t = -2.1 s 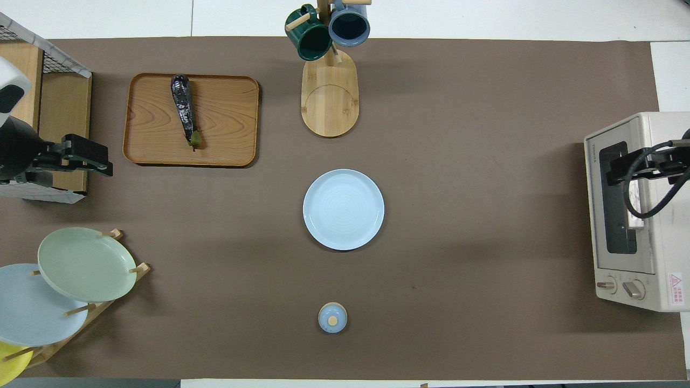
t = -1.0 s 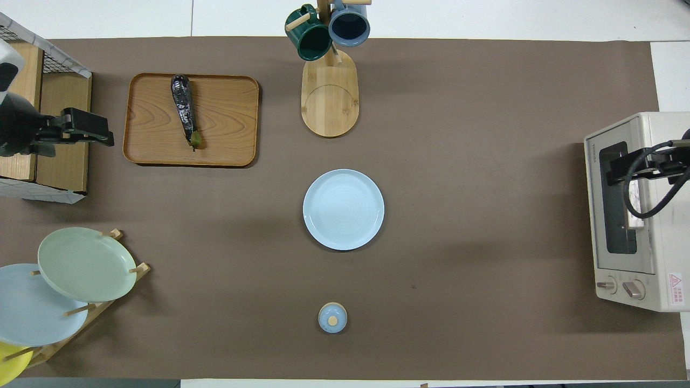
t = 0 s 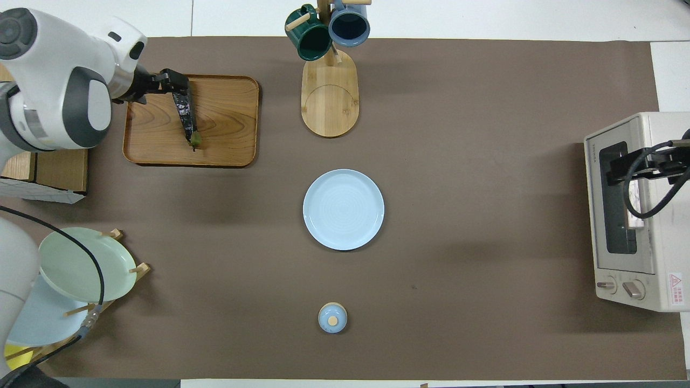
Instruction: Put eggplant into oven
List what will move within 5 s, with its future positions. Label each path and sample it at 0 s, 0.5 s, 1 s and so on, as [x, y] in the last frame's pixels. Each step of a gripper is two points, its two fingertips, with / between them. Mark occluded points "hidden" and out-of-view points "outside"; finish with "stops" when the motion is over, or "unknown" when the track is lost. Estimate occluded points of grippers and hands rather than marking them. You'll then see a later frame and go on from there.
dark purple eggplant: [185, 110] [185, 110] [185, 110] [185, 109] [188, 108] [221, 129] [303, 191] [324, 213] [333, 217] [333, 217] hidden
oven door with glass window: [620, 196] [620, 196] [620, 196] [620, 196] [620, 196] [610, 196] [581, 197] [564, 201] [558, 203] stops
robot's left gripper: [179, 88]/[142, 96] [196, 94]/[161, 101] [201, 102]/[167, 109] [193, 107]/[178, 110] [184, 98]/[171, 101] [221, 118]/[207, 122] [305, 174]/[290, 175] [334, 205]/[321, 205] [340, 206]/[327, 206] [335, 192]/[297, 194] [258, 157]/[215, 166]
robot's right gripper: [670, 176]/[612, 178] [668, 179]/[610, 181] [634, 170]/[604, 173] [625, 191]/[624, 191] [634, 199]/[633, 198] [632, 201]/[631, 201] [564, 202]/[564, 202] [519, 200]/[519, 200] [509, 194]/[509, 194] [471, 189]/[469, 189] [394, 181]/[388, 181]

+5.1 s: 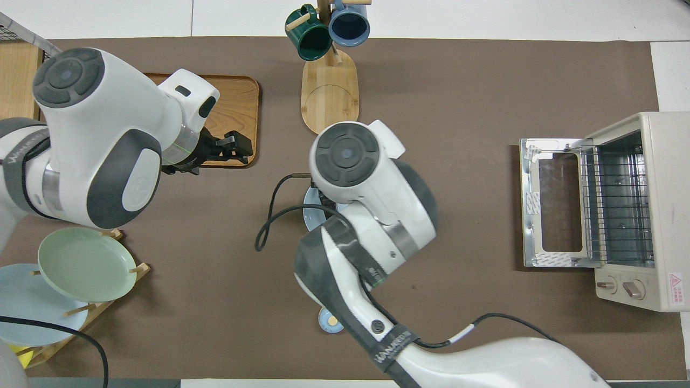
dark purple eggplant: hidden hidden [333, 217] [333, 217] [333, 217] [399, 208] [477, 197] hidden hidden hidden hidden
light blue plate: [343, 209] [343, 209] [343, 209] [343, 209] [343, 208] [406, 200] [480, 191] hidden hidden [615, 199] [611, 199]
robot's left gripper: [243, 155]/[199, 166] [188, 157]/[141, 171] [143, 160]/[94, 174] [137, 160]/[88, 175] [135, 159]/[86, 174] [130, 152]/[80, 167] [109, 144]/[55, 159] [80, 155]/[24, 172] [73, 165]/[16, 180] [73, 165]/[13, 179] [77, 178]/[15, 190]
robot's right gripper: [357, 186]/[351, 186] [304, 191]/[291, 191] [306, 201]/[290, 202] [310, 203]/[294, 204] [311, 208]/[310, 209] [361, 192]/[360, 192] [462, 188]/[461, 188] [545, 198]/[543, 198] [571, 204]/[570, 205] [578, 204]/[576, 204] [580, 200]/[572, 201]

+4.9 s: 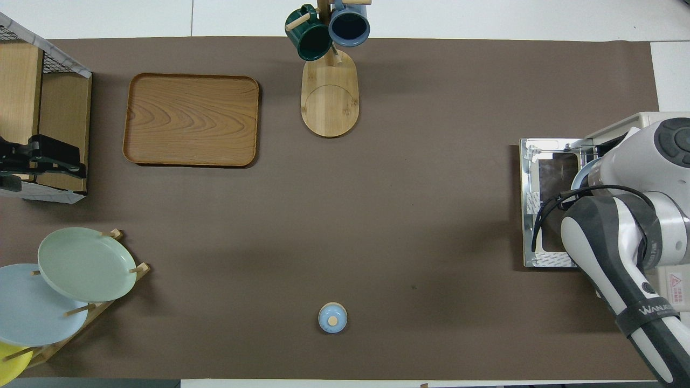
light blue plate: [611, 199] [610, 199] hidden [610, 199] [610, 199] [610, 199] [618, 199] hidden [652, 198] stops
oven door with glass window: [558, 203] [558, 203] [558, 203] [558, 203] [558, 203] [559, 203] [563, 202] [598, 198] [620, 196] stops
robot's right gripper: [580, 202]/[572, 204] [541, 179]/[527, 181] [464, 174]/[464, 174] [457, 191]/[457, 191] [485, 200]/[485, 200] [514, 200]/[513, 200] [519, 198]/[519, 198] [598, 189]/[598, 189] [636, 186]/[625, 188] [661, 161]/[607, 166] [662, 164]/[607, 170]

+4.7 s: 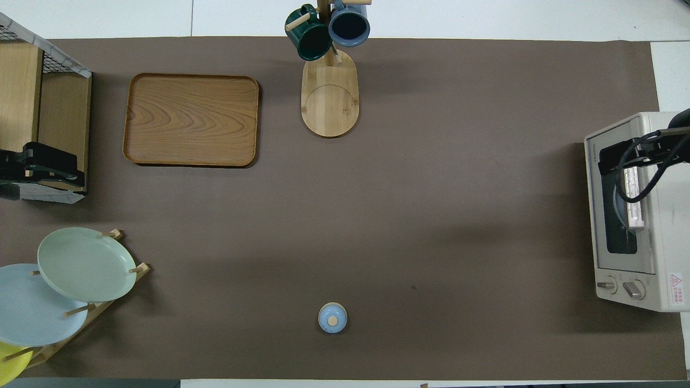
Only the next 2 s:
robot's right gripper: [657, 162]/[603, 168] [663, 166]/[607, 174] [670, 177]/[613, 184] [674, 174]/[616, 180] [676, 170]/[618, 176]

